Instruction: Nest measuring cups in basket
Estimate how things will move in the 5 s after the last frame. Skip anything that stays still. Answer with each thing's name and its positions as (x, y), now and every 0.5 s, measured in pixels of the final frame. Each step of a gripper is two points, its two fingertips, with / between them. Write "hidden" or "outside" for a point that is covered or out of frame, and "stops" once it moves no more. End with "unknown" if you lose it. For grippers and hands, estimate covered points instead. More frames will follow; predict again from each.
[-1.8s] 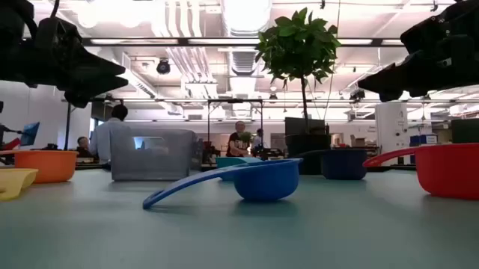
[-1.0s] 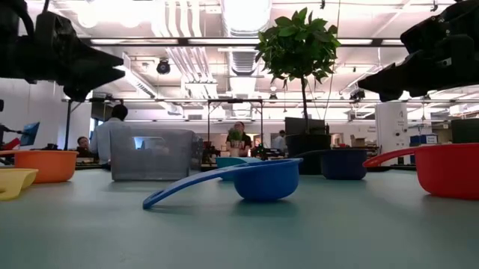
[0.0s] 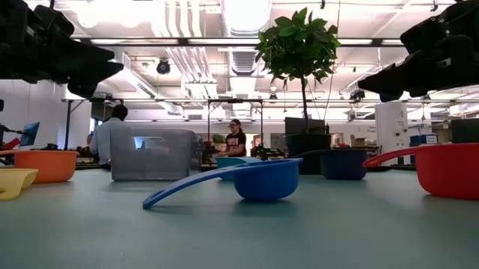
robot's left gripper: (120, 68)/(112, 59) (121, 68)/(112, 59) (121, 54)/(112, 42) (110, 8)/outside (113, 22)/(108, 4) (119, 38)/(117, 22) (121, 18)/(121, 3) (129, 24)/(129, 12) (136, 24)/(135, 12) (131, 25)/(129, 10) (136, 19)/(134, 5)
robot's right gripper: (365, 85)/(359, 88) (365, 85)/(359, 88) (365, 83)/(359, 88) (362, 75)/(357, 82) (356, 86)/(353, 94) (343, 59)/(340, 68) (333, 36)/(330, 44) (297, 21)/(296, 27) (269, 13)/(267, 20) (236, 24)/(235, 30) (180, 33)/(181, 35)

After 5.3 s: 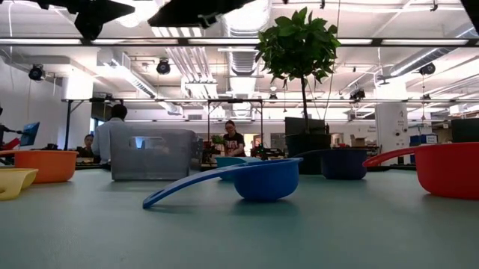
robot's left gripper: (136, 11)/outside outside outside outside outside (118, 40)/(119, 28) (83, 82)/(85, 75) (60, 92)/(63, 87) (46, 128)/(54, 121) (42, 147)/(48, 145) (67, 128)/(68, 128)
robot's right gripper: (150, 21)/(151, 21) (99, 32)/(99, 32) (48, 71)/(49, 71) (46, 108)/(47, 108) (47, 111)/(50, 109) (110, 78)/(110, 75) (171, 52)/(169, 53) (221, 36)/(219, 37) (248, 17)/(247, 18) (253, 18)/(252, 19) (252, 19)/(252, 20)

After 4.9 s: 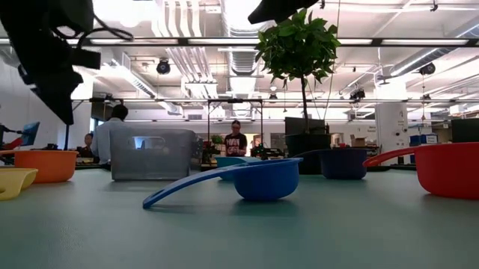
orange measuring cup: (41, 164) (41, 164) (34, 153) (18, 156) (3, 164) (5, 165) (19, 165) (49, 165) stops
yellow measuring cup: (12, 182) (12, 182) (12, 182) (12, 182) (12, 182) (13, 181) (26, 181) (51, 180) stops
robot's left gripper: (69, 124)/(69, 124) (62, 139)/(62, 139) (56, 158)/(56, 158) (51, 158)/(51, 158) (46, 115)/(46, 115) outside (31, 155)/(31, 155) (108, 108)/(108, 108) (118, 17)/(118, 17) outside outside
robot's right gripper: (253, 19)/(252, 19) (253, 25)/(253, 26) (255, 24)/(254, 25) (256, 25)/(255, 26) (254, 23)/(253, 24) (263, 40)/(261, 41) (267, 41)/(266, 41) (265, 36)/(264, 37) (183, 40)/(183, 41) (85, 56)/(86, 56) (50, 115)/(53, 114)

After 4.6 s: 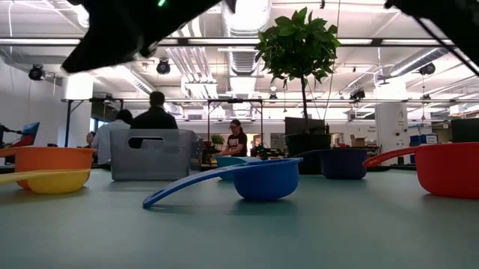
orange measuring cup: (49, 165) (49, 165) (49, 165) (52, 163) (55, 161) (95, 95) (192, 56) (293, 91) (334, 118) (339, 137) (340, 145)
robot's right gripper: (73, 68)/(74, 68) (43, 114)/(48, 114) (35, 134)/(54, 133) (40, 144)/(51, 142) (43, 148)/(43, 148) (92, 50)/(92, 50) (206, 32)/(206, 32) (310, 84)/(310, 84) (338, 110)/(338, 110) (342, 130)/(342, 130) (344, 135)/(341, 134)

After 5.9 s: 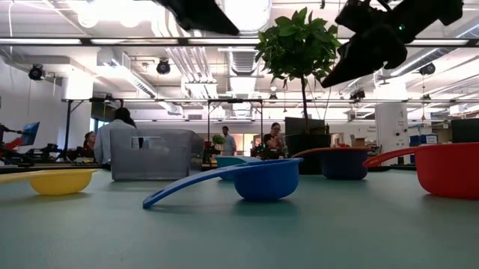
robot's left gripper: (237, 35)/(237, 35) (290, 101)/(290, 101) (308, 134)/(308, 134) (307, 146)/(307, 146) (306, 152)/(306, 152) (303, 157)/(303, 157) (304, 156)/(304, 156) (303, 143)/(303, 143) (309, 48)/(309, 48) outside outside
robot's right gripper: (321, 85)/(321, 85) (323, 79)/(323, 79) (333, 86)/(333, 86) (335, 80)/(335, 80) (335, 80)/(335, 80) (335, 80)/(335, 80) (335, 80)/(335, 80) (335, 80)/(335, 80) (331, 69)/(331, 69) (326, 41)/(326, 41) (325, 34)/(325, 34)

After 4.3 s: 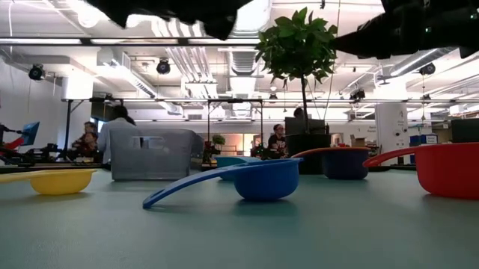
red measuring cup: (448, 169) (448, 169) (448, 169) (448, 169) (448, 169) (448, 169) (448, 169) (447, 169) (447, 169) (437, 154) (376, 103)
robot's right gripper: (327, 44)/(327, 44) (326, 33)/(326, 33) (324, 37)/(324, 37) (323, 22)/(323, 22) (333, 6)/(333, 6) (354, 52)/(354, 52) (474, 101)/(474, 103) outside (477, 163)/outside (467, 150)/(468, 150) (375, 92)/(375, 92)

